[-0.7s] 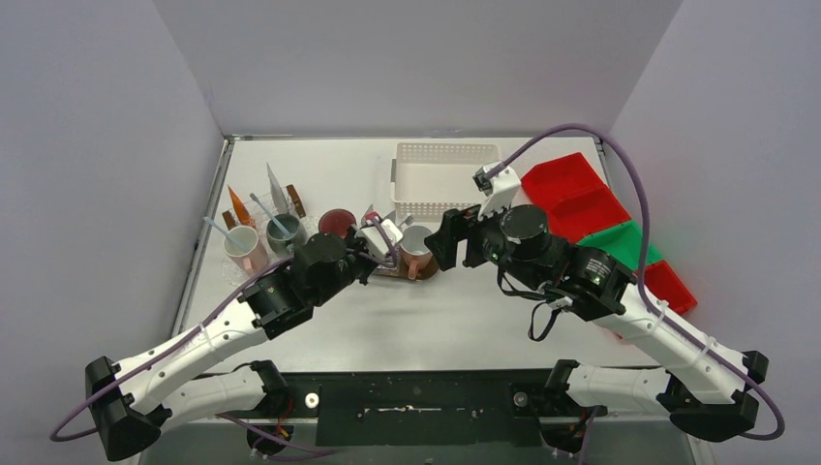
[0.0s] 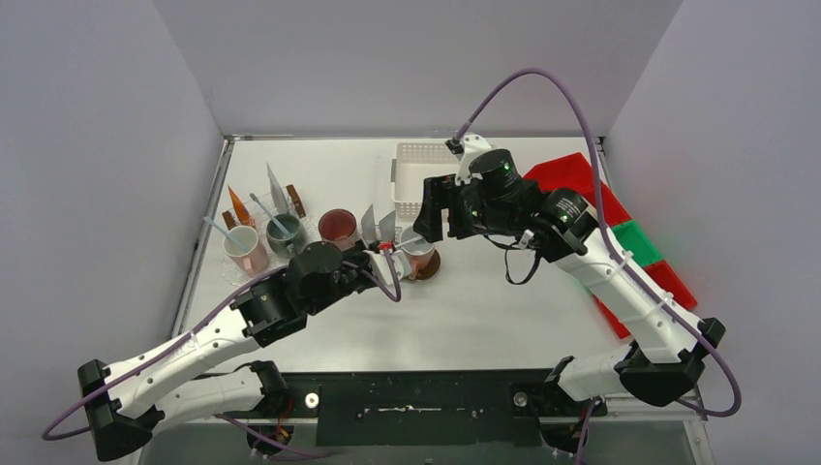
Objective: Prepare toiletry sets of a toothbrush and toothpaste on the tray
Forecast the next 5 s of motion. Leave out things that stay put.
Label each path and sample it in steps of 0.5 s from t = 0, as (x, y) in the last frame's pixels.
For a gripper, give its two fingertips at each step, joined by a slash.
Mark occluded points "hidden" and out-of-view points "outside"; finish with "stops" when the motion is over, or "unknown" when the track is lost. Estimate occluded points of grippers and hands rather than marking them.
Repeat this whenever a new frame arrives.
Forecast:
robot's left gripper: (388, 249)/(388, 250) (392, 252)/(393, 252) (394, 252)/(394, 252) (392, 251)/(394, 255) (346, 210)/(370, 236) (293, 198)/(333, 210) (272, 199)/(314, 203) stops
robot's right gripper: (414, 227)/(443, 220) (406, 244)/(424, 237) (411, 251)/(418, 248) (410, 256)/(412, 255) (410, 268)/(413, 267) (408, 269)/(410, 268) (403, 262)/(405, 261) stops

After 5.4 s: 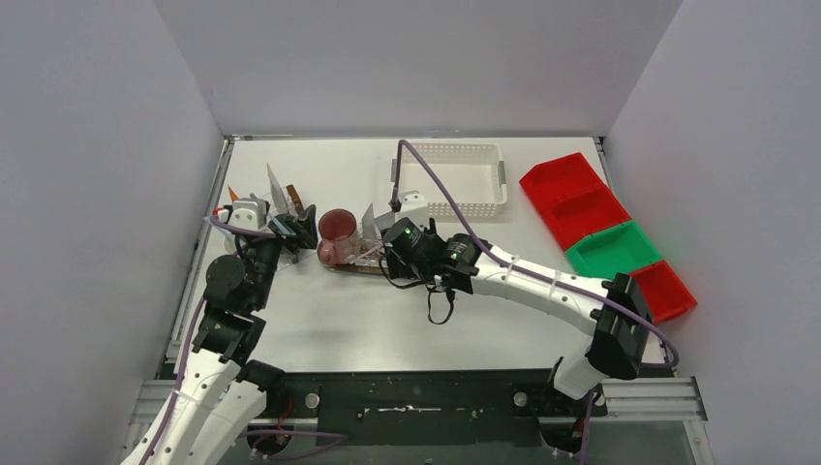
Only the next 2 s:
robot's left gripper: (270, 201)/(311, 204) (268, 202)/(309, 203) (245, 208)/(288, 202) (179, 244)/(225, 230) (201, 257)/(245, 247)
robot's right gripper: (395, 261)/(414, 256) (404, 231)/(441, 226) (505, 186)/(546, 196) (576, 215)/(618, 234) (589, 234)/(630, 255)

